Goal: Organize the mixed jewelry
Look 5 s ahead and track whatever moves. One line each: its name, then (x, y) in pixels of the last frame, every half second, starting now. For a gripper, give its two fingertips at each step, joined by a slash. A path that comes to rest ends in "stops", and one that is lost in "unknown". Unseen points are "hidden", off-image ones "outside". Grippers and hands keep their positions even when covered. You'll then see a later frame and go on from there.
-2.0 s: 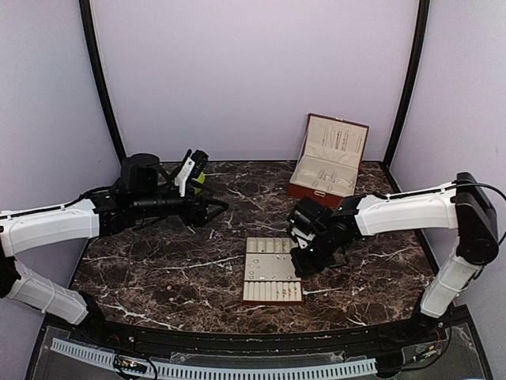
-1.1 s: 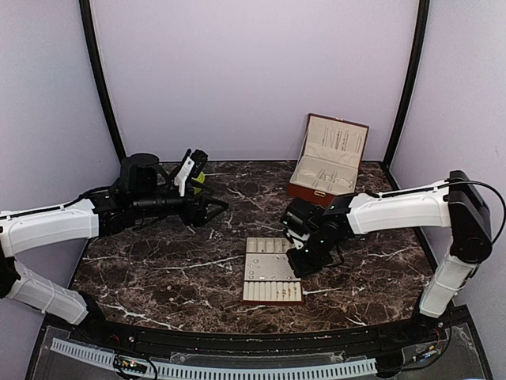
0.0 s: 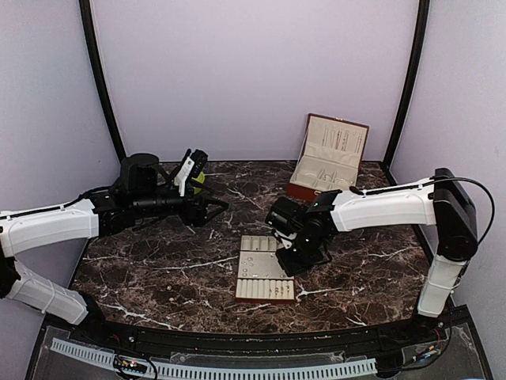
robot's left gripper: (214, 192)/(227, 206) (214, 192)/(227, 206) (214, 192)/(227, 205) (214, 192)/(227, 205) (214, 192)/(227, 205) (214, 192)/(227, 205) (214, 192)/(227, 205) (214, 192)/(227, 205) (212, 191)/(226, 204) (204, 185)/(219, 197) (192, 178)/(208, 186)
robot's right gripper: (289, 274)/(290, 273) (286, 272)/(289, 271) (284, 270)/(286, 270) (285, 271)/(287, 270) (286, 272)/(288, 272) (287, 274)/(289, 273) (287, 275)/(289, 274) (286, 275)/(289, 274) (287, 269)/(296, 265) (295, 247)/(310, 244) (336, 224)/(355, 228)

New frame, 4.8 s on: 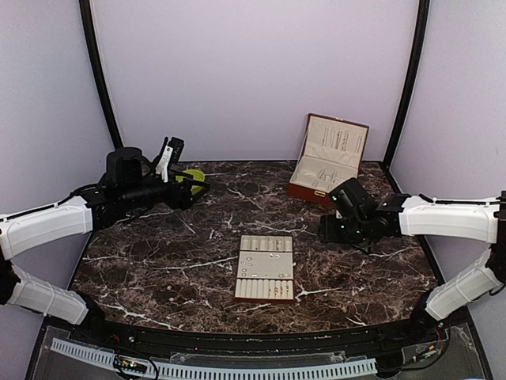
small stud earring: hidden (355, 241) (355, 241) (355, 241) (355, 241) (355, 241) (355, 241) (355, 241) (354, 241) (353, 241) (332, 232)
robot's left gripper: (193, 178)/(209, 187) (192, 177)/(208, 186) (191, 177)/(208, 186) (192, 177)/(208, 186) (192, 177)/(208, 186) (192, 177)/(208, 186) (192, 177)/(208, 186) (192, 177)/(208, 186) (192, 177)/(208, 186) (192, 178)/(208, 186) (219, 192)/(232, 203)
robot's right gripper: (319, 231)/(338, 233) (352, 222)/(370, 228) (349, 228)/(365, 234) (349, 230)/(364, 236) (351, 237)/(365, 241) (357, 239)/(365, 241) (359, 238)/(364, 239) (358, 237)/(361, 238) (360, 236)/(361, 236) (360, 237)/(360, 237) (336, 226)/(336, 226)

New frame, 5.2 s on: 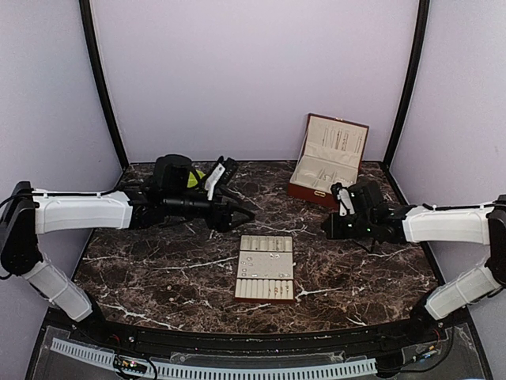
small stud earring: (321, 227) (267, 225) (259, 224) (260, 223) (262, 223) (261, 219) (260, 213) (259, 213) (263, 218) (269, 225) (275, 232)
robot's left gripper: (242, 203)/(253, 216) (259, 231)/(267, 238) (260, 232)/(264, 235) (260, 230)/(262, 232) (261, 230)/(261, 230) (259, 224)/(259, 225) (256, 214)/(256, 214) (256, 214)/(256, 214) (256, 214)/(256, 214) (255, 211)/(256, 214) (239, 186)/(246, 201)
robot's right gripper: (322, 226)/(322, 226) (271, 223)/(271, 223) (260, 223)/(260, 223) (261, 224)/(261, 224) (260, 223)/(262, 222) (272, 206)/(284, 204) (265, 209)/(269, 208) (261, 212)/(263, 212) (258, 213)/(259, 213) (259, 212)/(259, 212) (271, 222)/(271, 222)

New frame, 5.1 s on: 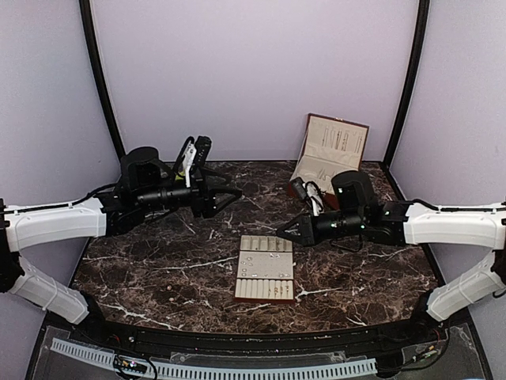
small stud earring: (276, 233) (282, 251) (288, 269) stops
robot's left gripper: (230, 178)/(240, 192) (212, 173)/(226, 181) stops
robot's right gripper: (277, 234)/(278, 234) (292, 260)/(292, 260) (291, 269)/(292, 268) (290, 271)/(291, 271) (290, 271)/(290, 270) (291, 270)/(292, 270) (290, 271)/(291, 270) (289, 272)/(290, 271) (286, 271)/(292, 268) stops

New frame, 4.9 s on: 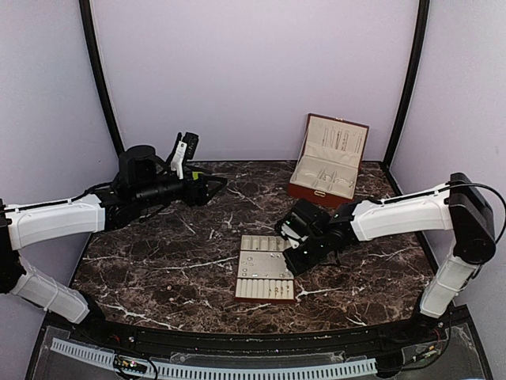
small pearl earring: (169, 287) (169, 287) (169, 287) (169, 287) (169, 287) (169, 287) (170, 286) (170, 286) (202, 253) (244, 216) (262, 198)
robot's left gripper: (212, 173)/(226, 181) (211, 173)/(225, 181) (186, 194)/(203, 196) (152, 244)/(168, 240) (157, 280)/(166, 276) (163, 286)/(171, 282) (167, 285)/(169, 284) (169, 282)/(169, 282) (201, 243)/(201, 243) (245, 205)/(245, 206) (256, 196)/(256, 196)
robot's right gripper: (289, 268)/(290, 267) (288, 266)/(290, 265) (296, 234)/(305, 232) (302, 225)/(314, 224) (308, 223)/(320, 223) (310, 222)/(321, 222) (310, 223)/(320, 223) (310, 224)/(320, 224) (314, 212)/(322, 213) (301, 205)/(304, 207) (276, 205)/(276, 208)

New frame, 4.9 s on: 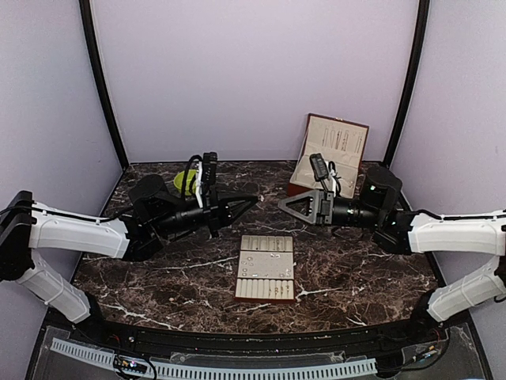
small pearl earring: (262, 198) (262, 195) (262, 193) (262, 194) (261, 194) (260, 194) (260, 193) (266, 196) (273, 224) (279, 258) (278, 267)
robot's left gripper: (256, 197)/(256, 197) (256, 193)/(257, 193) (256, 192)/(256, 192) (257, 192)/(257, 193) (257, 194)/(257, 194) (257, 195)/(257, 196) (257, 194)/(257, 195) (246, 190)/(252, 205) (211, 166)/(219, 172) (201, 182)/(212, 189) (197, 180)/(209, 188)
robot's right gripper: (279, 205)/(279, 208) (264, 198)/(264, 201) (261, 197)/(261, 198) (261, 197)/(261, 198) (261, 195)/(261, 197) (261, 195)/(261, 196) (261, 194)/(261, 195) (266, 195)/(267, 195) (280, 227)/(282, 226) (283, 259)/(287, 258) (275, 269)/(279, 268)

